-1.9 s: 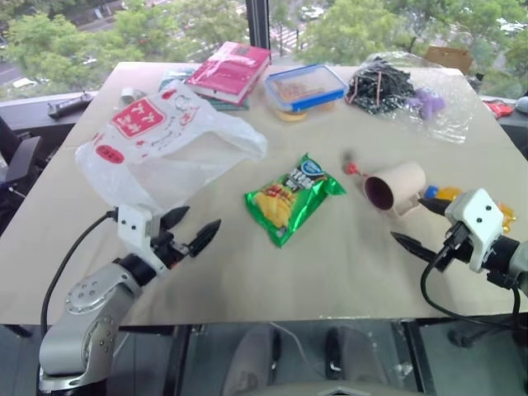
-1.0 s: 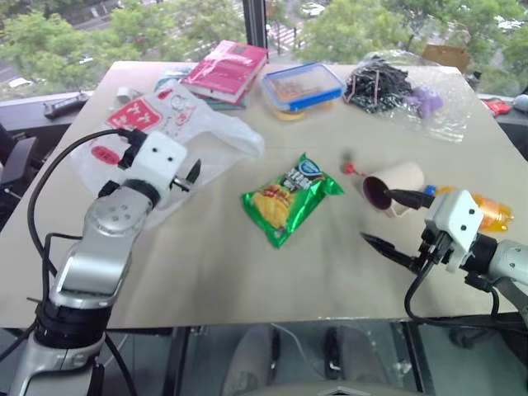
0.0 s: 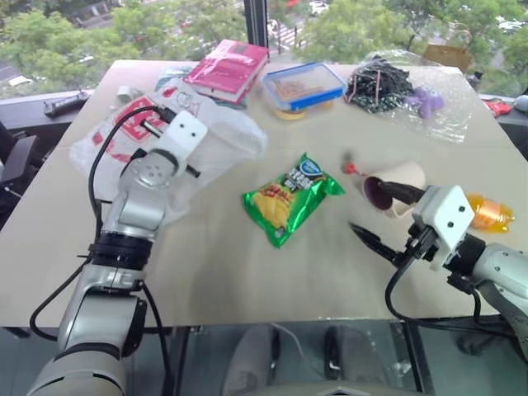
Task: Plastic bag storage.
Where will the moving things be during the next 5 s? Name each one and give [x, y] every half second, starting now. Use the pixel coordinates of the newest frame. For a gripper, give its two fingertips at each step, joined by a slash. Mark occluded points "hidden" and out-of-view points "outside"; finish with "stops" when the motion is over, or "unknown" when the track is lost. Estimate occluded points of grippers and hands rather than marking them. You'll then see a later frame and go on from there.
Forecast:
white plastic bag with red print: [165, 147] [167, 146] [169, 144] [172, 142] [172, 148] [172, 150] [171, 151] [166, 154] [161, 157] [161, 159] [175, 164]
green chip packet: [290, 199] [290, 199] [288, 198] [286, 198] [284, 200] [283, 201] [279, 192] [245, 191] [212, 190] [191, 191] [204, 193]
pale pink mug: [394, 187] [394, 187] [393, 186] [391, 186] [389, 184] [385, 182] [385, 182] [383, 182] stops
red lollipop: [356, 171] [356, 171] [354, 170] [353, 170] [350, 170] [346, 168] hidden hidden hidden hidden [341, 166]
orange soda bottle: [473, 208] [473, 208] [470, 207] [468, 206] [466, 205] [463, 202] [462, 202] [460, 200] [457, 199] stops
left gripper: [175, 146]/[186, 153] [180, 137]/[210, 147] [169, 109]/[187, 115] [158, 81]/[163, 84] [160, 95]/[165, 98] [161, 102]/[166, 106] [163, 102]/[168, 105] [163, 101]/[168, 104] [163, 99]/[168, 102] [165, 101]/[170, 105] [190, 113]/[194, 117]
right gripper: [347, 222]/[377, 183] [353, 212]/[384, 177] [337, 205]/[368, 179] [321, 198]/[351, 181] [308, 174]/[317, 180] [292, 187]/[298, 190] [291, 180]/[294, 184] [260, 174]/[263, 178] [228, 167]/[232, 171] [209, 165]/[213, 169] [221, 169]/[224, 173]

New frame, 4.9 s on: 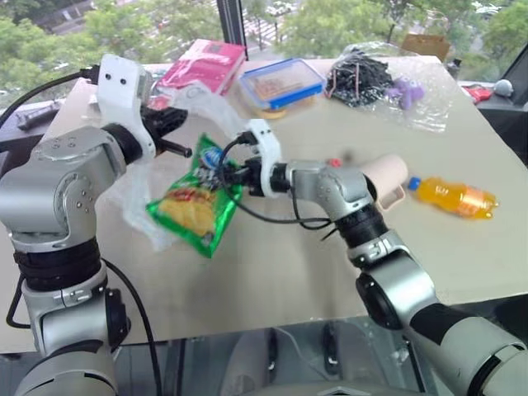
white plastic bag with red print: [169, 162] [197, 175] [209, 180] [222, 176] [233, 170] [233, 172] [231, 172] [218, 172] [218, 174] [222, 174] [228, 172]
green chip packet: [200, 197] [221, 177] [228, 164] [245, 163] [254, 161] [254, 163] [252, 163] [244, 155] [233, 156] [229, 155] [235, 152]
pale pink mug: [380, 181] [378, 180] [379, 180] [382, 181] [383, 181] [382, 181] [365, 175] [262, 168] hidden hidden hidden
left gripper: [183, 110]/[188, 114] [216, 126]/[220, 130] [220, 130]/[224, 133] [224, 121]/[228, 124] [240, 110]/[244, 113] [242, 115]/[246, 118] [236, 115]/[240, 118] [235, 108]/[239, 111] [233, 115]/[237, 119] [232, 115]/[236, 118] [234, 107]/[238, 111]
right gripper: [218, 173]/[221, 177] [231, 154]/[235, 157] [225, 134]/[229, 133] [242, 143]/[266, 128] [342, 201]/[372, 184] [369, 212]/[389, 202] [361, 205]/[366, 201] [269, 198]/[274, 194] [252, 172]/[262, 147] [277, 163]/[291, 135] [332, 171]/[343, 163]

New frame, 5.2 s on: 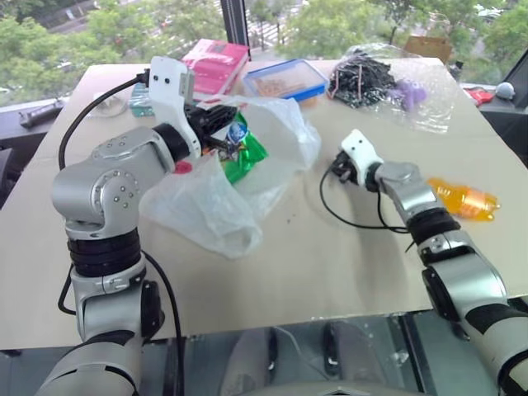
white plastic bag with red print: [227, 172] [225, 173] [221, 173] [227, 172] [232, 171] [231, 169] [233, 169] [226, 174] [222, 175] [218, 173] [214, 172]
green chip packet: [236, 152] [238, 156] [239, 160] [244, 158] [248, 157] [248, 157] [249, 155] [235, 152] stops
red lollipop: hidden [247, 150] [225, 171] hidden hidden hidden hidden hidden hidden hidden hidden
orange soda bottle: [457, 199] [451, 197] [455, 199] [454, 198] [445, 192] [395, 177] [308, 167] [231, 159] [227, 168] stops
left gripper: [233, 106]/[238, 110] [234, 106]/[238, 110] [228, 103]/[232, 106] [240, 109]/[244, 113] [248, 112]/[252, 115] [247, 108]/[251, 112] [250, 103]/[254, 106] [248, 111]/[253, 114] [237, 122]/[241, 126] [223, 140]/[228, 146] [209, 158]/[215, 166]
right gripper: [334, 168]/[340, 165] [240, 155]/[244, 151] [223, 163]/[229, 158] [372, 196]/[384, 179] [447, 211]/[462, 187] [393, 204]/[411, 175] [305, 198]/[323, 166] [235, 174]/[247, 144] [256, 157]/[278, 125] [276, 148]/[290, 127] [295, 138]/[303, 129]

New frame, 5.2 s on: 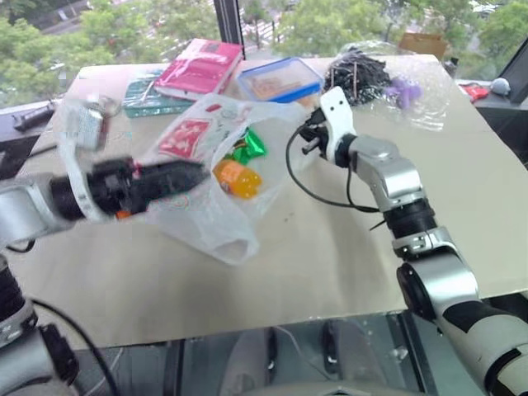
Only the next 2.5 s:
white plastic bag with red print: [213, 172] [210, 171] [217, 156] [271, 110] [346, 106] [356, 163]
green chip packet: [235, 150] [236, 152] [242, 148] [307, 131] [404, 134] [417, 173]
orange soda bottle: [223, 169] [224, 169] [227, 162] [227, 153] hidden [328, 171]
left gripper: [204, 165]/[210, 174] [234, 241]/[249, 266] [247, 157]/[260, 170] [221, 34]/[225, 37] [259, 61]/[263, 63] [285, 166]/[292, 173]
right gripper: [303, 134]/[308, 130] [303, 137]/[308, 132] [317, 120]/[322, 115] [389, 55]/[394, 52] [437, 80]/[442, 74] [383, 215]/[394, 199]

